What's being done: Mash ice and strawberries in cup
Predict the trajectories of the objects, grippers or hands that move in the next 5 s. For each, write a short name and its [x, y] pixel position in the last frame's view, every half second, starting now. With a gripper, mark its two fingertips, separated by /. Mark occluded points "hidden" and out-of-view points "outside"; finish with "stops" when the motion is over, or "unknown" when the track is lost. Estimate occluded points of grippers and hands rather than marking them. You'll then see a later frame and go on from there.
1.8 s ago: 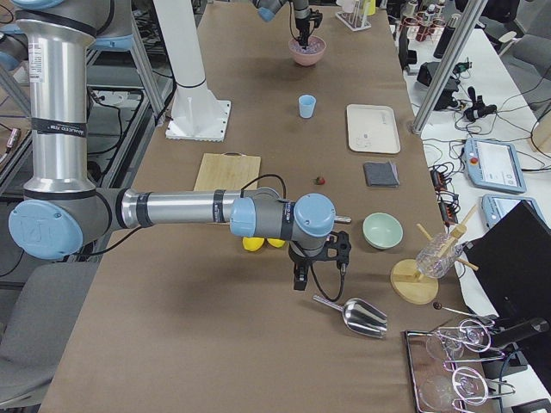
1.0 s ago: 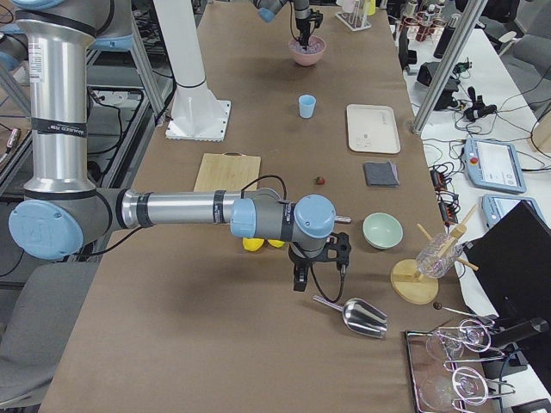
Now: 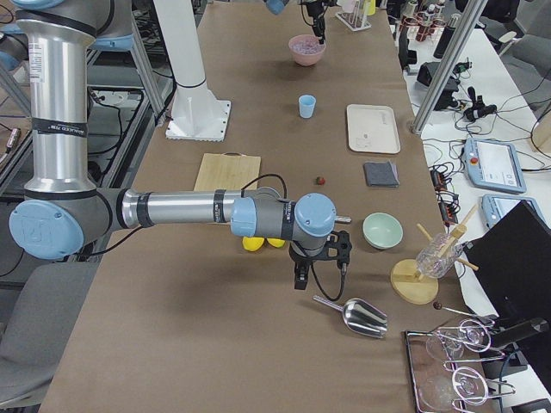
robot's left gripper: [323, 45]/[321, 47] [318, 76]/[316, 77] [310, 95]/[309, 97] [306, 101]/[305, 103] [308, 92]/[305, 98] [317, 61]/[313, 70] [315, 34]/[313, 44] [312, 29]/[312, 39] [312, 35]/[312, 43] [309, 42]/[310, 50] [309, 46]/[309, 53]

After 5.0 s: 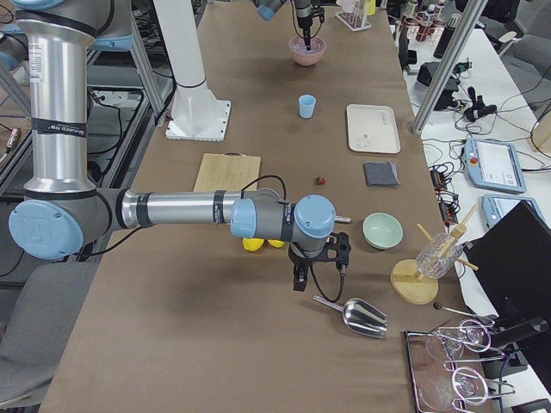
robot's left gripper: [309, 46]/[309, 53] [307, 49]/[307, 55] [306, 50]/[306, 56] [304, 52]/[304, 57] [303, 52]/[303, 57] [303, 53]/[302, 58] [303, 53]/[303, 56] [315, 39]/[314, 42] [331, 40]/[331, 42] [321, 75]/[321, 77] [306, 97]/[305, 100]

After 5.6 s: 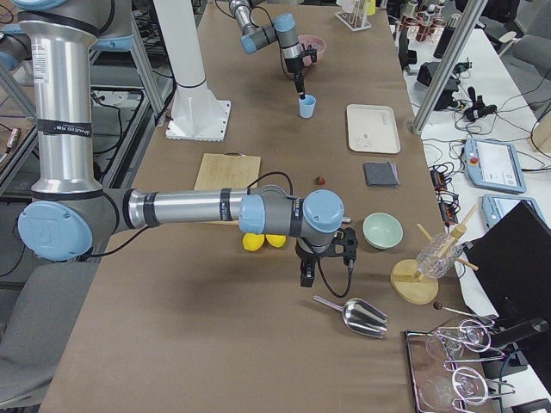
red strawberry: [319, 181] [319, 181] [319, 181] [319, 181] [319, 181] [319, 181] [319, 181] [319, 181] [319, 181] [317, 152] [313, 121]
robot's left gripper: [304, 97]/[303, 102] [316, 81]/[316, 88] [329, 43]/[328, 50] [332, 10]/[330, 17] [329, 6]/[327, 13] stops
robot's right gripper: [306, 249]/[305, 279] [317, 235]/[319, 265] [336, 204]/[343, 229] [344, 158]/[349, 179] [332, 148]/[337, 165] [322, 161]/[327, 178] [321, 169]/[326, 186] [320, 173]/[325, 188] [321, 179]/[323, 184] [326, 154]/[328, 160] [317, 115]/[320, 120]

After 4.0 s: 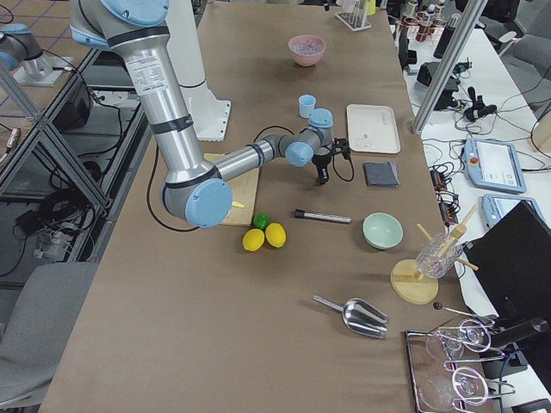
red strawberry: [319, 181] [316, 150] [313, 119] [311, 102] [310, 100] [308, 100] [307, 99] hidden hidden hidden hidden
robot's right gripper: [321, 178]/[323, 184] [326, 152]/[329, 157] [316, 112]/[319, 117] [312, 98]/[314, 102] [309, 95]/[312, 100] [307, 94]/[310, 98] [305, 94]/[308, 99] [302, 88]/[309, 102] [317, 98]/[320, 113] [336, 129]/[334, 145] [347, 176]/[344, 194]

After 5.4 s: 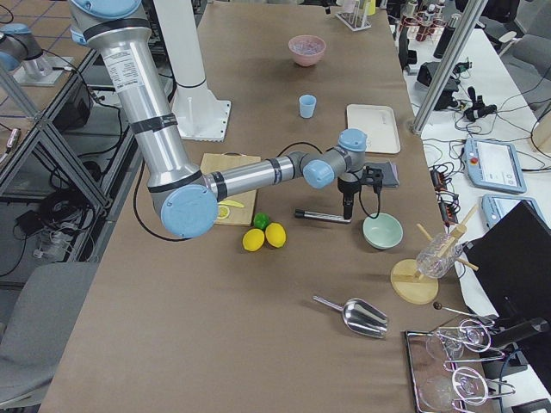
steel muddler with black tip: [323, 216] [323, 216] [323, 216] [326, 211] [334, 192] [350, 151] [349, 120] [347, 89] [338, 81] [329, 74] [323, 69]
robot's left gripper: [331, 10]/[328, 17] [331, 11]/[328, 19] [331, 11]/[328, 19] [331, 11]/[328, 19] [331, 11]/[328, 19] [332, 9]/[329, 18] outside/[335, 5] outside outside stops
robot's right gripper: [348, 200]/[347, 218] [341, 206]/[341, 226] [338, 209]/[339, 226] [338, 215]/[339, 221] [351, 194]/[352, 200] [366, 147]/[367, 153] [365, 107]/[369, 113] [358, 76]/[362, 80] [347, 57]/[351, 62] [337, 56]/[339, 60] [332, 58]/[335, 62]

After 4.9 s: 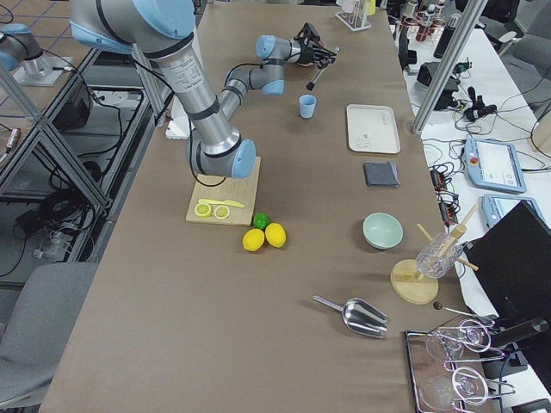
steel muddler with black tip: [323, 68] [322, 73] [321, 78] [321, 82] [320, 85] [319, 89] [321, 83] [325, 73] [323, 77] [320, 81] [317, 85]
robot's right gripper: [332, 57]/[335, 61] [332, 63]/[334, 68] [328, 68]/[331, 73] [329, 67]/[332, 72] [329, 71]/[332, 76] [327, 77]/[329, 81] [326, 73]/[328, 78] [333, 61]/[335, 66] [335, 63]/[337, 67] [328, 71]/[330, 75] [325, 74]/[327, 78]

